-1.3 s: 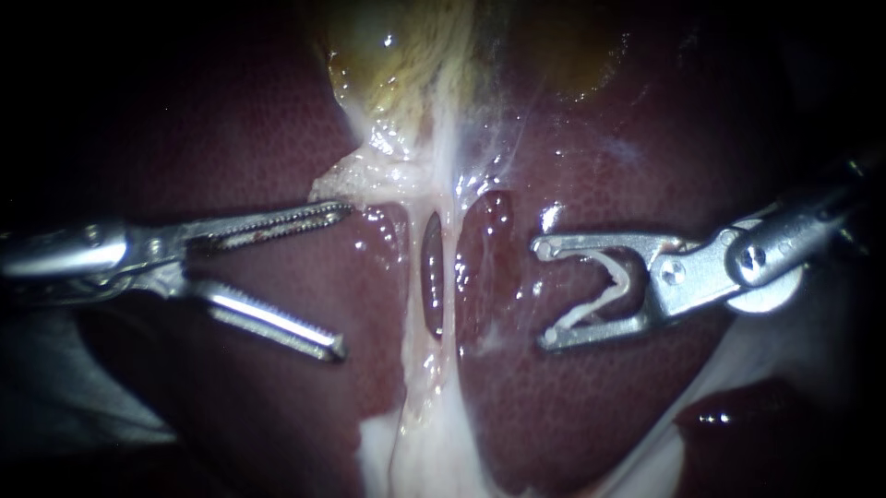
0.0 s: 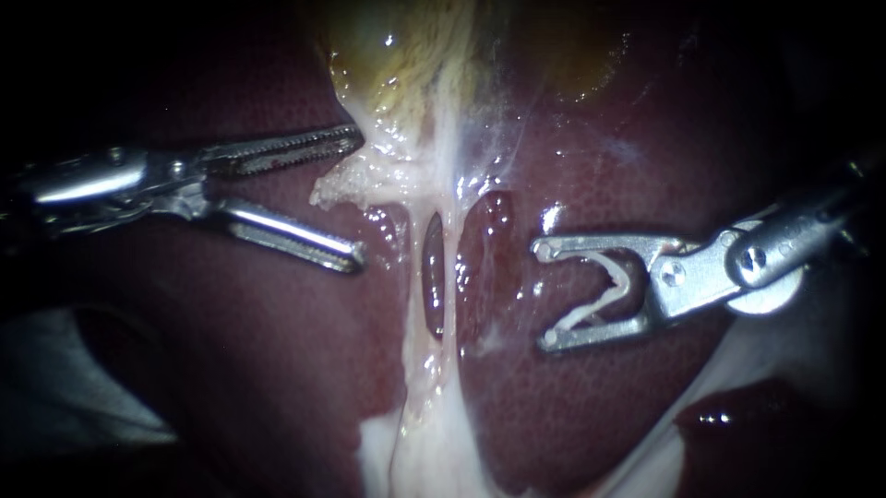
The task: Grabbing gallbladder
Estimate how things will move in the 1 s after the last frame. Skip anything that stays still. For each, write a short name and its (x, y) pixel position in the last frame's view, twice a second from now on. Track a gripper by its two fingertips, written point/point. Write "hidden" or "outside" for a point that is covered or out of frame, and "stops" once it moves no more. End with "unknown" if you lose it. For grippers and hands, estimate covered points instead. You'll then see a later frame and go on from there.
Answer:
left gripper: (360, 134)/(361, 260) (377, 189)/(383, 239) (376, 192)/(375, 208)

